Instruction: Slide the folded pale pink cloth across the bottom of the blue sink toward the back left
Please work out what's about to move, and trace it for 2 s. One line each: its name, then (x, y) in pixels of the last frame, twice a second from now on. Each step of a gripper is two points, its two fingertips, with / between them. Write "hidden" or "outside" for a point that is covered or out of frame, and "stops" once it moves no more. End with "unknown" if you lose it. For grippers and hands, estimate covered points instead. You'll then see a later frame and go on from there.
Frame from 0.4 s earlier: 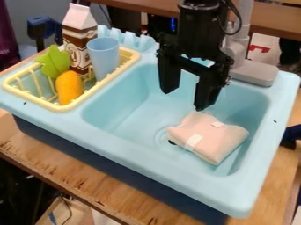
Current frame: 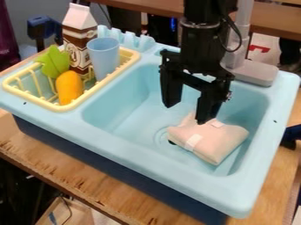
folded pale pink cloth: (207, 138) (207, 138) (207, 140) (180, 126) (173, 121)
black robot gripper: (171, 105)/(203, 122) (178, 120)/(210, 136) (180, 138)/(212, 155) (147, 113)/(174, 135) (139, 104)/(165, 128)

